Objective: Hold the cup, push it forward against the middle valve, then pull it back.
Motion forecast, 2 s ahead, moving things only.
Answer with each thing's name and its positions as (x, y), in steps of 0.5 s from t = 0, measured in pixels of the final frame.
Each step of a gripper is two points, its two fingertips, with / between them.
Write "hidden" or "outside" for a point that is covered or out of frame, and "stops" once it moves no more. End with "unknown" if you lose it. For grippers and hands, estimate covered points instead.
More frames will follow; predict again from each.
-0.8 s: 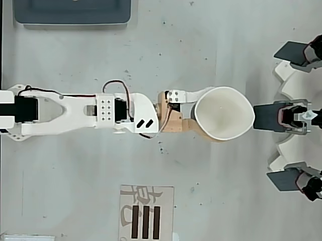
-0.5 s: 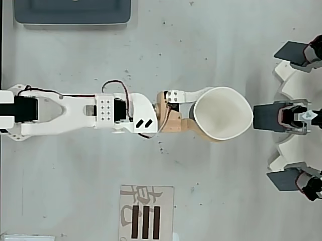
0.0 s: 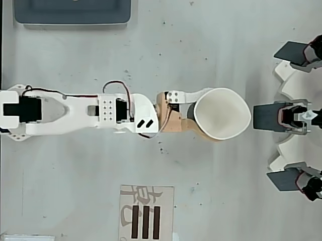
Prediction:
white paper cup: (221, 114) (245, 114) (252, 114) (234, 114) (224, 113)
dark gray valve lever: (272, 117) (283, 117) (285, 117) (275, 117) (272, 117)
white and tan gripper: (215, 90)/(222, 140) (240, 90)/(247, 139) (246, 91)/(253, 139) (228, 90)/(234, 139) (218, 90)/(225, 140)

